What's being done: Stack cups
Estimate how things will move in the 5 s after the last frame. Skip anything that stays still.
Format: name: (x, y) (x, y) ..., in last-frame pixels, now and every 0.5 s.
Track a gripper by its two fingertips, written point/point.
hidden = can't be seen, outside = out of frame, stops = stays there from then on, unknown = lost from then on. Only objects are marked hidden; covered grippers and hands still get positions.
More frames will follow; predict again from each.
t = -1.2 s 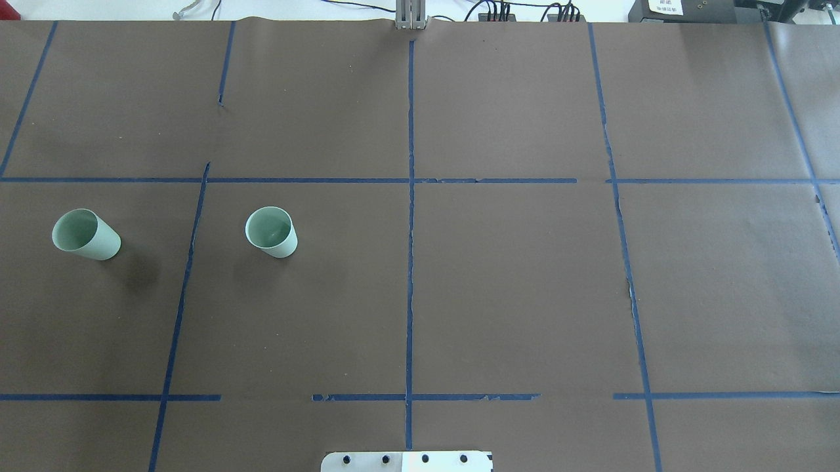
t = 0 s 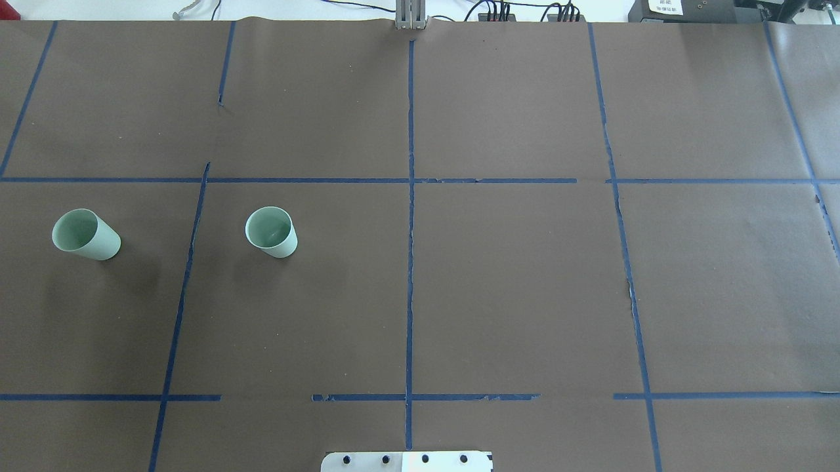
mint green cup: (85, 235) (85, 235) (85, 235) (85, 235) (85, 235) (85, 234) (79, 231) (60, 198) (110, 150) (191, 172) (247, 197)
black robot gripper: outside outside (46, 209)/(5, 213) (71, 221)/(19, 225) (80, 235)/(42, 238) (73, 238)/(66, 240) (62, 236)/(54, 237) (40, 203)/(32, 205) (88, 156)/(81, 158) (171, 179)/(163, 181) (230, 205)/(222, 208)

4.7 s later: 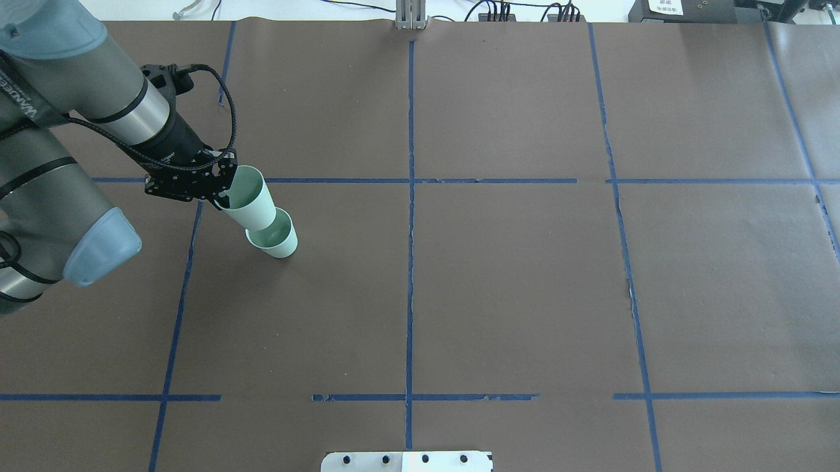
mint green cup: (245, 197) (249, 198) (254, 208) (260, 219) (264, 223) stops
black robot gripper: (227, 205)/(219, 207) (232, 206)/(224, 208) (237, 215)/(229, 218) (242, 225)/(233, 228) (245, 213)/(212, 222) (248, 200)/(191, 216) (170, 148)/(109, 163) (63, 108)/(3, 113) outside outside outside

